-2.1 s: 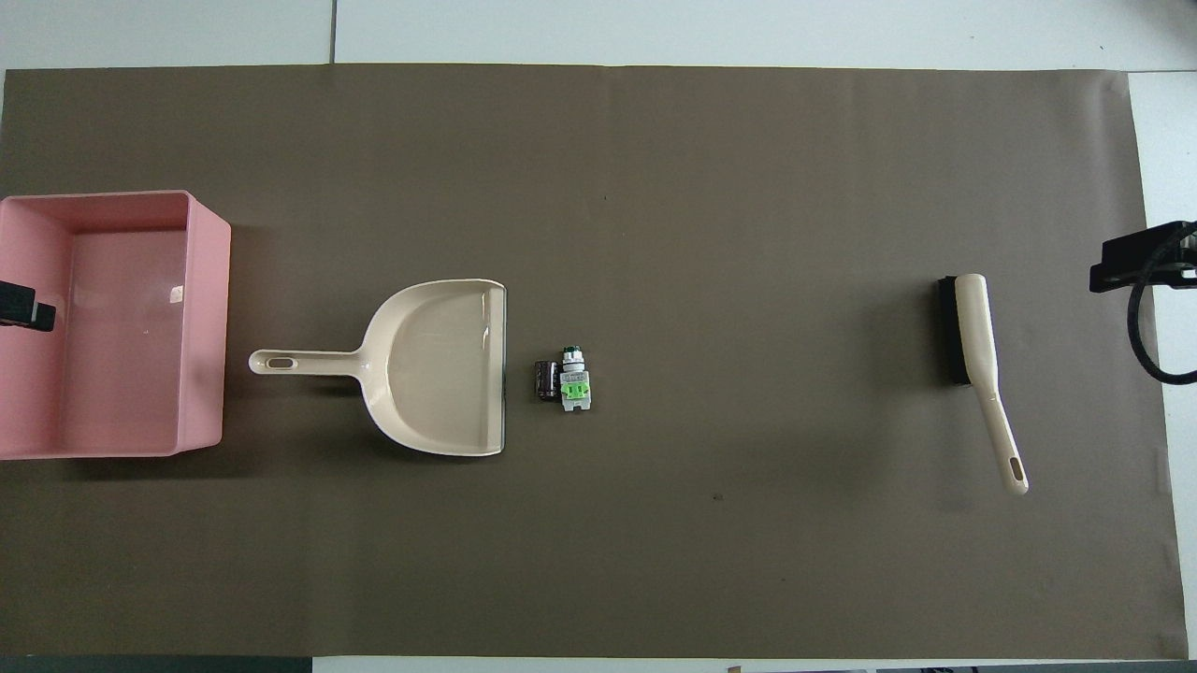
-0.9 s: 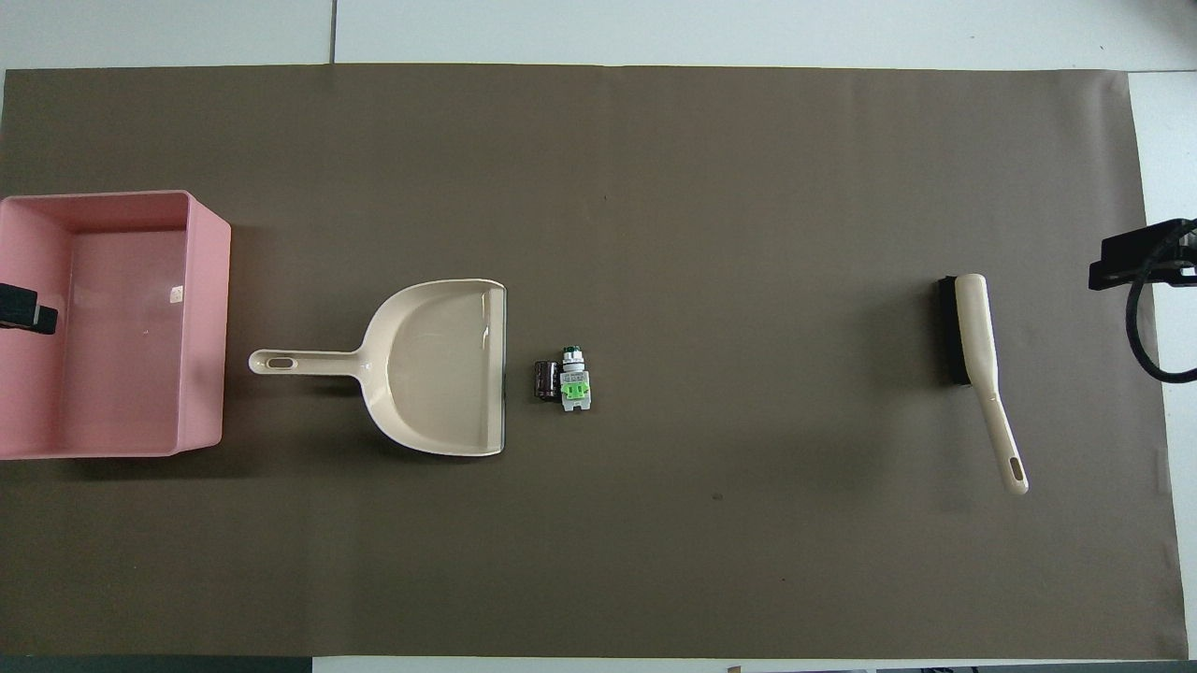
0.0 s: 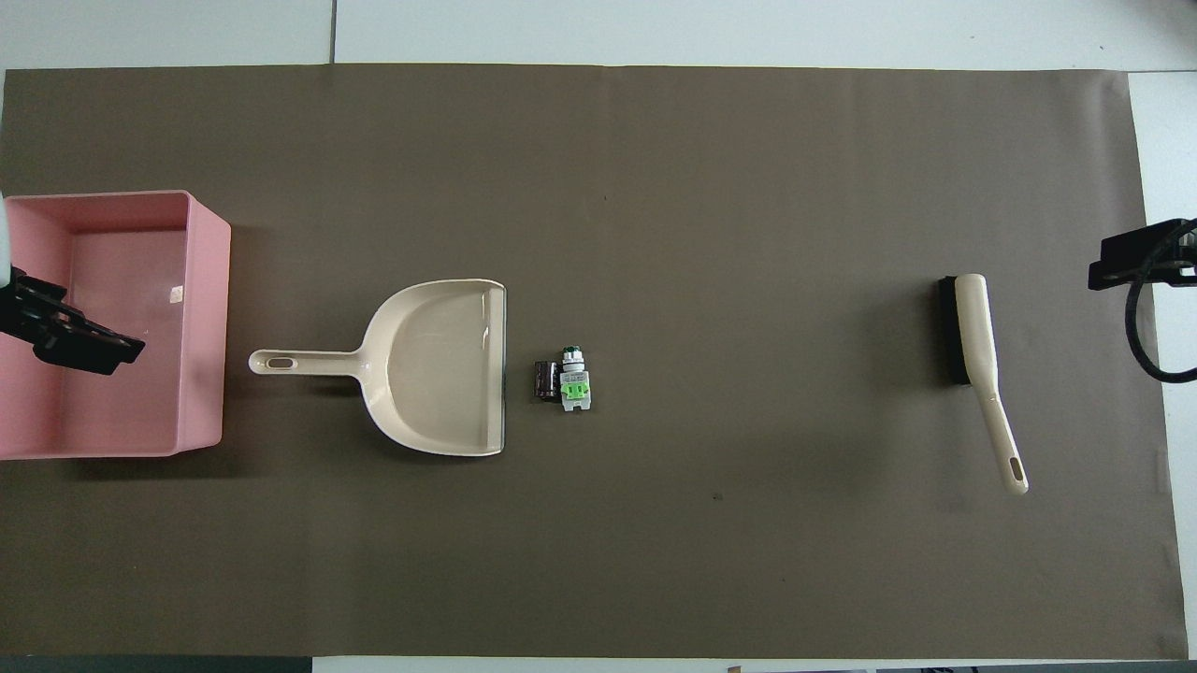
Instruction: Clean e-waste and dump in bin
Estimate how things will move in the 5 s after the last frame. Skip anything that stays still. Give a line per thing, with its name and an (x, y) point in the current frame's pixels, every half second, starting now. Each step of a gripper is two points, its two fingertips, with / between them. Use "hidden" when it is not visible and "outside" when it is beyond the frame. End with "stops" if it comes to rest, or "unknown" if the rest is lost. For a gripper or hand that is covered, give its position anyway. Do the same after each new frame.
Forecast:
beige dustpan: (415, 366) (415, 366) (415, 366) (415, 366) (415, 366) (415, 349) (408, 342) (428, 365) (438, 378) stops
beige hand brush: (978, 366) (978, 366) (978, 366) (978, 366) (978, 366) (978, 366) (978, 366) (990, 370) (902, 355) (740, 390) (668, 410)
robot's left gripper: (125, 343)/(47, 298) (192, 380)/(159, 299) (277, 391)/(262, 316) (319, 387)/(311, 320) (333, 393)/(324, 328) (336, 372)/(333, 348) (327, 366)/(324, 341) (341, 379)/(339, 354) (351, 395)/(351, 370) stops
robot's right gripper: outside/(1100, 275) outside/(1096, 278) (1154, 326)/(1053, 311) (1063, 399)/(982, 389) (1057, 430)/(983, 423) (1044, 435)/(973, 426) (1022, 439)/(976, 433) (1004, 443)/(984, 441) (941, 425)/(919, 425) (768, 459)/(747, 462) (697, 476)/(677, 481)

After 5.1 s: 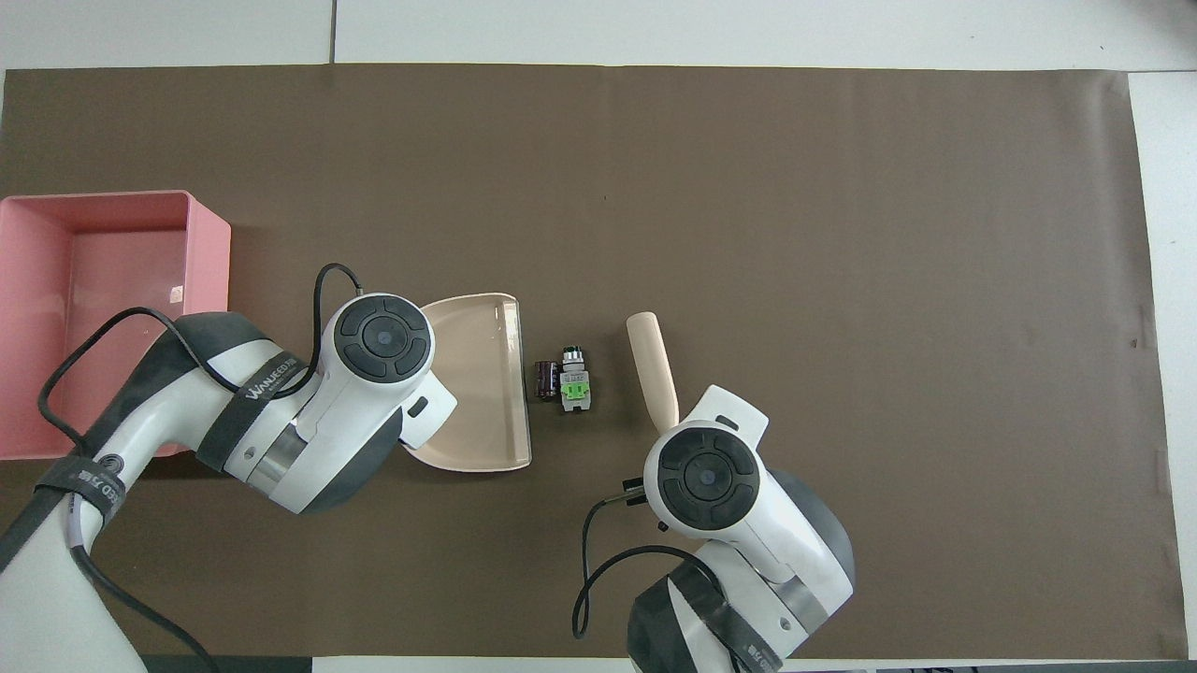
beige dustpan: (441, 383) (443, 385) (443, 385) (444, 382) (435, 371) (380, 354) (253, 322) (125, 296) (12, 282) (29, 301) (37, 324)
beige hand brush: (662, 411) (606, 410) (517, 415) (533, 405) (688, 374) (948, 328) (1013, 338) (1006, 352) stops
white and green push-button switch: (574, 380) (572, 381) (468, 394) (460, 392) (452, 381) (402, 367) (274, 336) (141, 312) (20, 298) (38, 319) (130, 341)
dark cylindrical capacitor: (546, 380) (546, 380) hidden (427, 358) (417, 345) (367, 328) (237, 295) hidden hidden (43, 286) hidden
robot's left gripper: (355, 401)/(353, 376) (357, 402)/(356, 378) (358, 402)/(357, 377) (363, 397)/(363, 372) (358, 387)/(358, 362) (301, 368)/(302, 342) (162, 339)/(162, 311) outside outside outside outside
robot's right gripper: (692, 476)/(672, 481) (636, 473)/(617, 478) (539, 489)/(520, 492) (534, 488)/(513, 491) (717, 459)/(693, 459) (993, 414)/(968, 412) (1046, 416)/(1024, 414) (1029, 429)/(1009, 429) (1029, 430)/(1006, 430) (1065, 393)/(994, 395) (1116, 314)/(1024, 318)

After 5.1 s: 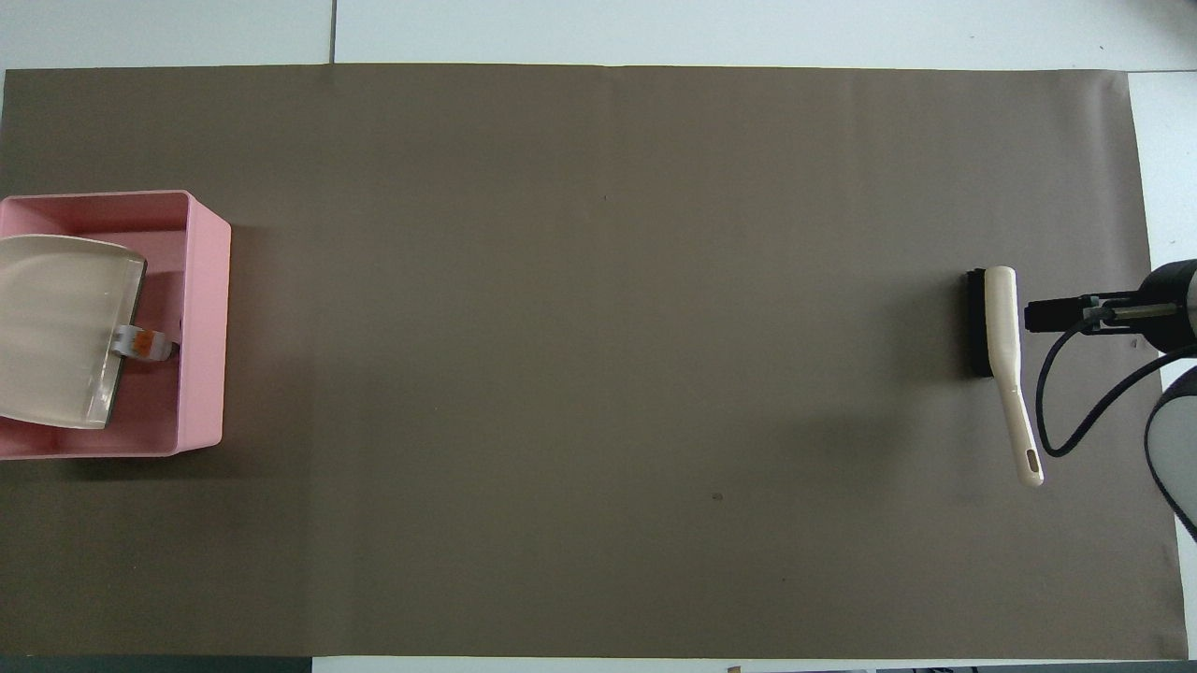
beige dustpan: (37, 327) (15, 329) (83, 328) (186, 327) (334, 354) (392, 361) (414, 363) stops
robot's left gripper: outside outside outside (66, 320)/(74, 289) (241, 349)/(246, 322) (321, 357)/(325, 333) (332, 361)/(336, 336) (319, 374)/(320, 310) (191, 391)/(131, 335) (172, 324)/(85, 314) (100, 269)/outside
robot's right gripper: (1136, 312)/(1039, 315) outside/(1113, 286) outside/(1116, 293) outside/(1108, 291) outside/(1089, 297) stops

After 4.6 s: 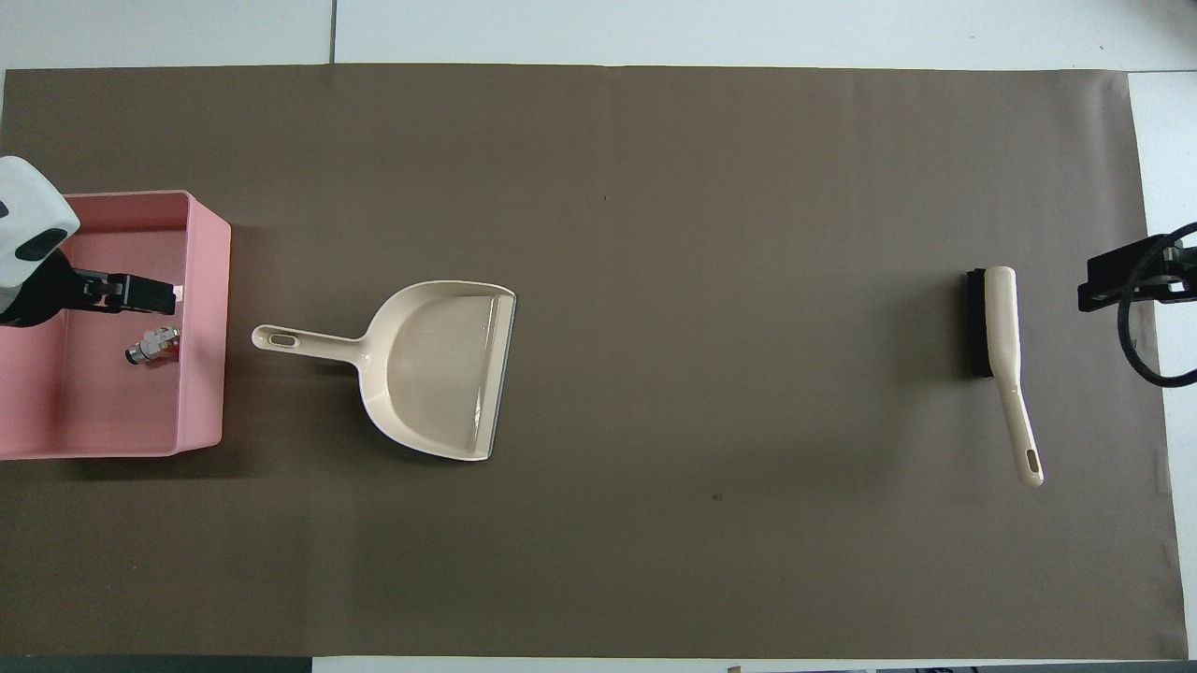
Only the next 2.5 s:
robot's left gripper: (163, 302)/(74, 297) (93, 272)/outside (84, 284)/outside (86, 287)/outside (92, 289)/outside (94, 294)/outside

